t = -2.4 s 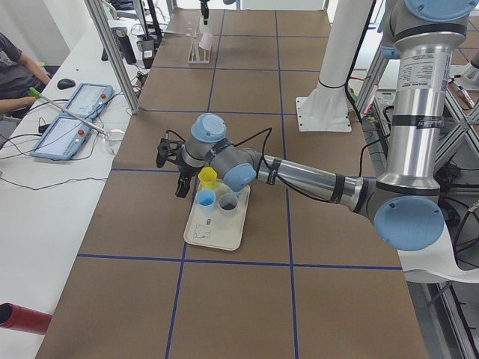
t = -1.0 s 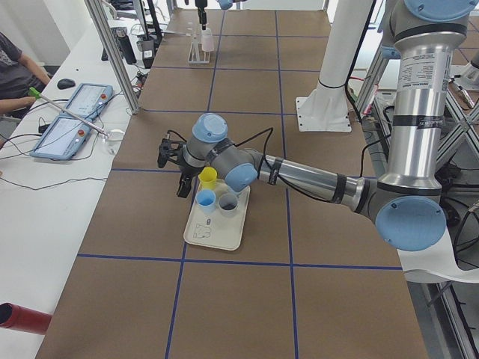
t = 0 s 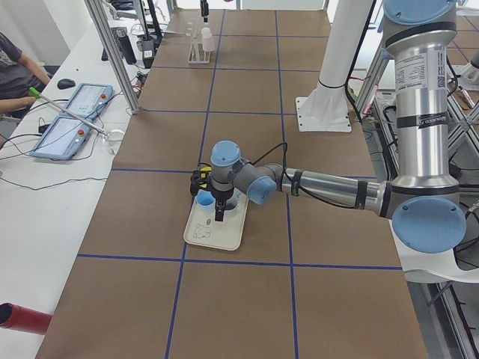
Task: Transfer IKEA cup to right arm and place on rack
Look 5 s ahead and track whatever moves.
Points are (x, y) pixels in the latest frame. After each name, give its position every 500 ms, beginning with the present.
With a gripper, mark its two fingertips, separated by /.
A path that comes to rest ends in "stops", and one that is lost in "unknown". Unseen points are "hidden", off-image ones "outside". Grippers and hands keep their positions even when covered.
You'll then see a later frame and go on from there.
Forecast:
grey cup: (228, 204) (228, 204) (228, 204) (227, 192) (226, 176) (225, 153) (225, 109) (232, 79) (244, 57) (257, 36) (260, 30)
robot's left gripper: (218, 219)/(221, 199) (227, 219)/(231, 200) (230, 219)/(233, 204) (231, 209)/(231, 206) (222, 196)/(222, 196) (222, 162)/(222, 162) (225, 114)/(225, 113) (238, 76)/(238, 75) (250, 59)/(250, 59) (262, 43)/(261, 43) (268, 34)/(268, 33)
robot's right gripper: (207, 24)/(205, 19) (208, 24)/(206, 19) (212, 23)/(210, 18) (217, 22)/(214, 17) (218, 22)/(215, 18) (220, 24)/(218, 20) (226, 28)/(226, 25) (230, 28)/(231, 31) (238, 19)/(239, 30) (251, 8)/(250, 26) (262, 9)/(262, 29)

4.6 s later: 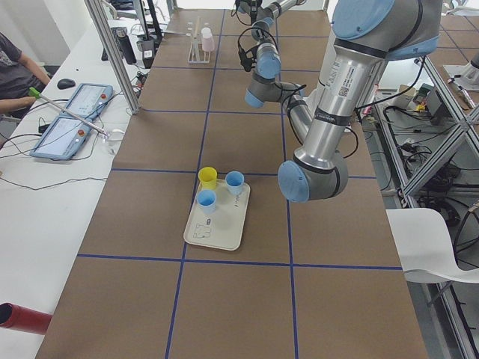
grey cup: (260, 31) (260, 29) (261, 27) (262, 25) (262, 24) (264, 24) (265, 24) (265, 24) (255, 28) (245, 33) (235, 37)
robot's left gripper: (264, 40)/(263, 40) (268, 33)/(268, 32) (264, 38)/(264, 37) (266, 34)/(266, 33) (267, 33)/(267, 33) (269, 34)/(269, 33) (269, 34)/(269, 34) (269, 34)/(269, 33) (265, 40)/(261, 29) (239, 78)/(232, 57) (207, 123)/(204, 100)
robot's right gripper: (254, 8)/(253, 26) (263, 9)/(263, 29) (264, 10)/(264, 31) (264, 9)/(264, 31) (263, 10)/(264, 31) (263, 12)/(263, 32) (263, 13)/(263, 32) (263, 15)/(263, 30) (263, 14)/(263, 29) (255, 19)/(254, 33) (238, 29)/(236, 39)

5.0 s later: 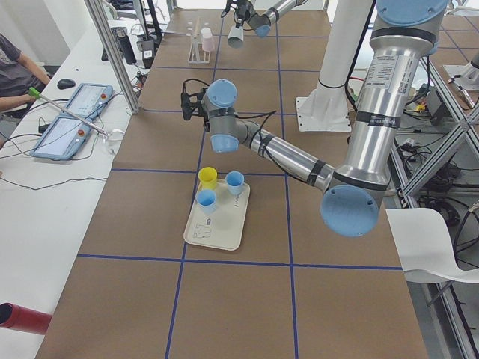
grey cup: (235, 37) (222, 22) (213, 11) (214, 6) (212, 4) (210, 6) (208, 11) (207, 16) (206, 19) (206, 23) (207, 25)
robot's left gripper: (206, 125)/(203, 102) (194, 166)/(196, 143) (191, 191)/(194, 169) stops
robot's right gripper: (237, 29)/(235, 39) (221, 18)/(220, 23) (216, 7)/(215, 8) (217, 5)/(215, 3) (216, 4)/(213, 0) (210, 5)/(208, 0) (210, 12)/(208, 8) (208, 16)/(206, 11) (208, 18)/(206, 14) (207, 22)/(205, 18) (209, 25)/(206, 21)

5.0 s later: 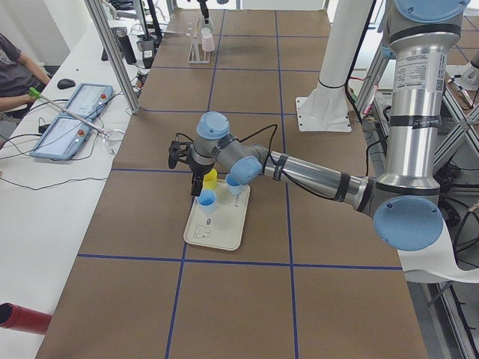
light blue cup: (206, 201) (206, 201) (206, 201) (206, 201) (206, 201) (202, 195) (198, 187) (194, 179) hidden hidden hidden
robot's left gripper: (193, 194)/(196, 172) (193, 200)/(196, 179) (194, 213)/(196, 193) (201, 216)/(204, 197) (206, 216)/(208, 202) (210, 210)/(211, 205) (208, 200)/(209, 199) (195, 187)/(195, 187) (196, 154)/(196, 154) (211, 113)/(211, 113) (232, 88)/(232, 87)
robot's right gripper: (209, 25)/(206, 21) (209, 25)/(206, 19) (208, 22)/(204, 16) (210, 20)/(207, 15) (211, 20)/(207, 15) (211, 21)/(208, 15) (210, 24)/(207, 18) (208, 29)/(207, 23) (210, 35)/(211, 32) (215, 40)/(218, 42) (221, 36)/(224, 42)

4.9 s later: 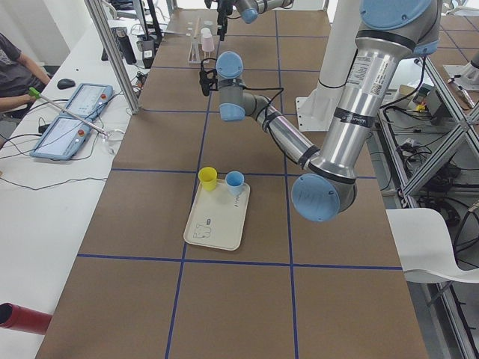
light blue cup: hidden hidden (250, 50) (256, 37) (258, 33) (260, 31) (261, 29) (262, 28) (263, 27) (263, 27) (258, 28)
robot's left gripper: (228, 92)/(227, 92) (243, 73)/(243, 73) (252, 59)/(252, 58) (260, 46)/(260, 46) (263, 39)/(262, 39) (264, 39)/(264, 38) (266, 38)/(266, 37) (267, 36)/(267, 36) (267, 36)/(267, 36) (267, 37)/(267, 36) (264, 38)/(261, 32)
robot's right gripper: (219, 37)/(222, 42) (230, 33)/(231, 45) (238, 22)/(239, 39) (247, 19)/(248, 39) (253, 18)/(253, 39) (257, 17)/(256, 38) stops

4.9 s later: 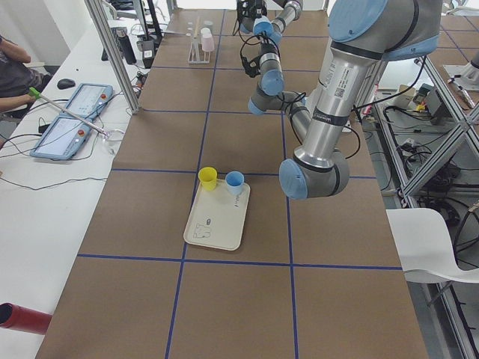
light blue cup: (263, 27) (244, 32) (225, 37) (211, 35) (202, 26) (194, 17) (189, 14) (188, 20) (187, 24) stops
robot's left gripper: (265, 37)/(264, 34) (253, 53)/(245, 36) (232, 81)/(226, 58) (212, 104)/(209, 81) (198, 125)/(198, 102) (196, 139)/(196, 116) (194, 146)/(196, 124) stops
robot's right gripper: (258, 19)/(258, 35) (256, 19)/(255, 35) (228, 31)/(227, 43) (203, 30)/(201, 35) (193, 14)/(193, 15) (191, 12)/(191, 10) (187, 16)/(186, 12) (188, 23)/(187, 19) (186, 27)/(185, 22) (185, 28)/(184, 24) (185, 30)/(184, 26)

